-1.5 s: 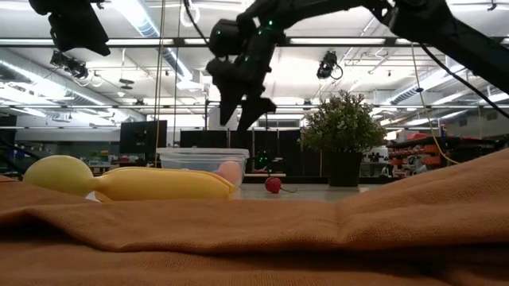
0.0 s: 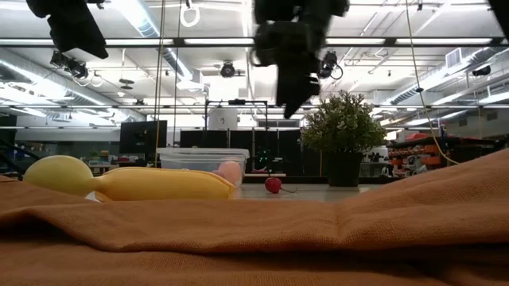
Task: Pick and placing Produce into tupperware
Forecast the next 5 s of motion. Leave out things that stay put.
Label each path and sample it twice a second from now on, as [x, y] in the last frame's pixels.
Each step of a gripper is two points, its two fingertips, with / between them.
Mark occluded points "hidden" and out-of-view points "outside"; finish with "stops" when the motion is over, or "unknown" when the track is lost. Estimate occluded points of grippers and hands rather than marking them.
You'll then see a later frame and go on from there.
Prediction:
red cherry: [274, 185] [274, 185] [274, 185] [274, 185] [274, 185] [276, 181] [287, 159] [299, 136] [278, 123] [234, 129] [231, 141]
robot's right gripper: [277, 105]/[284, 117] [318, 135]/[315, 143] [300, 169]/[295, 172] [291, 179]/[285, 178] [291, 195]/[286, 193] [282, 192]/[281, 192] [290, 185]/[290, 185] [310, 118]/[310, 118] [287, 122]/[287, 122] [239, 137]/[239, 137] [239, 140]/[239, 140]

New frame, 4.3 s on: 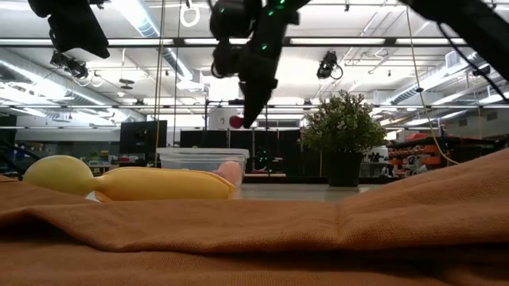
red cherry: [236, 122] [231, 141] hidden hidden hidden hidden hidden hidden hidden hidden hidden
robot's left gripper: [109, 55]/[108, 45] [109, 55]/[108, 45] [109, 55]/[108, 45] [109, 55]/[108, 45] [109, 55]/[108, 45] [101, 53]/[98, 41] [74, 58]/[63, 47] [37, 77]/[18, 63] [76, 135]/[27, 119] [104, 134]/[66, 112] [91, 159]/[46, 145]
robot's right gripper: [245, 127]/[245, 127] [241, 144]/[241, 144] [237, 140]/[238, 140] [236, 139]/[238, 139] [228, 102]/[231, 105] [253, 120]/[255, 123] [323, 155]/[320, 156] [290, 113]/[294, 118] [278, 41]/[287, 52] [278, 43]/[287, 53] [277, 46]/[287, 55]

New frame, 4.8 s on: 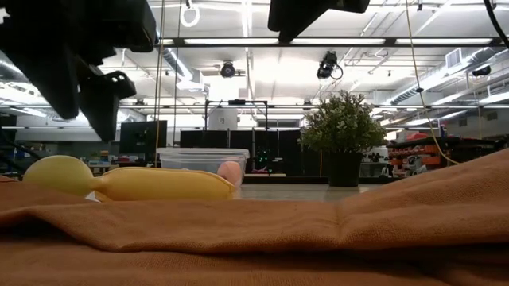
yellow lemon: [59, 178] [59, 178] [59, 178] [60, 179] [68, 179] [68, 179] [78, 158] [123, 104] [172, 65] [194, 71] [195, 113]
robot's left gripper: [108, 139]/[70, 119] [78, 180]/[27, 176] [90, 181]/[41, 178] [86, 195]/[38, 199] [82, 195]/[46, 198] [81, 196]/[46, 198] [88, 182]/[55, 181] [134, 115]/[119, 101] [176, 87]/[174, 74] [199, 66]/[200, 59] [197, 90]/[199, 87]

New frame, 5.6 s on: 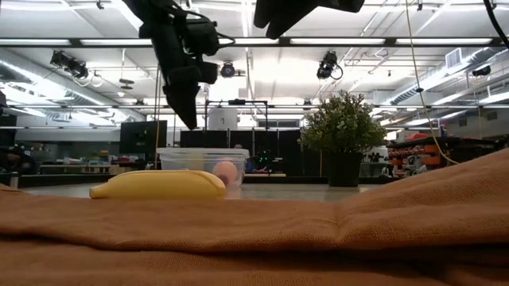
yellow lemon: [196, 162] [209, 174] stops
robot's left gripper: [192, 129]/[194, 127] [194, 128]/[195, 127] [193, 128]/[194, 127] [193, 128]/[194, 127] [179, 111]/[177, 109] [192, 61]/[187, 53] [193, 25]/[188, 8] [174, 25]/[164, 3] [158, 130]/[138, 120] [179, 135]/[162, 118] [174, 158]/[155, 143]
robot's right gripper: [261, 41]/[272, 50] [260, 42]/[271, 51] [260, 41]/[271, 51] [260, 41]/[271, 51] [260, 41]/[272, 50] [273, 33]/[283, 44] [322, 23]/[331, 35] [339, 15]/[346, 28] [343, 12]/[351, 25] [351, 10]/[359, 24] [380, 2]/[386, 17]

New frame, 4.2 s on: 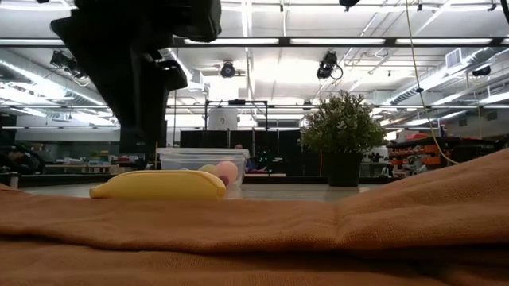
robot's left gripper: [156, 139]/[133, 127] [182, 136]/[165, 118] [177, 159]/[159, 144] [183, 159]/[165, 143] [180, 173]/[155, 159] [182, 186]/[157, 177] [185, 184]/[165, 177] [183, 183]/[169, 178] [179, 184]/[158, 175] [171, 209]/[144, 205] [170, 207]/[154, 206]
robot's right gripper: [340, 12]/[348, 25] [364, 10]/[372, 24] outside outside outside outside outside outside stops

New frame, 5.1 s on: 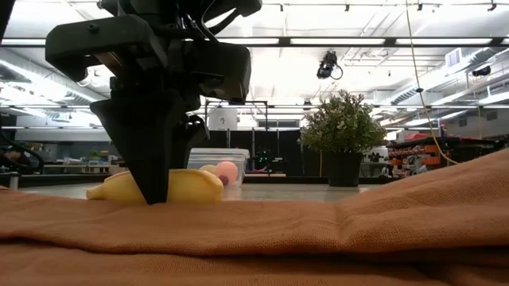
yellow banana bunch: [157, 188] [187, 131] [212, 88] [223, 97] [217, 106] [212, 126] [202, 135] [193, 144] [190, 152] stops
robot's left gripper: [169, 207]/[153, 205] [177, 164]/[162, 154] [212, 113]/[203, 98] [222, 110]/[222, 101] [212, 116]/[218, 110] [203, 132]/[214, 129] [189, 145]/[202, 144] [185, 146]/[199, 145] [181, 156]/[196, 156] [184, 155]/[198, 155] [186, 157]/[200, 156]

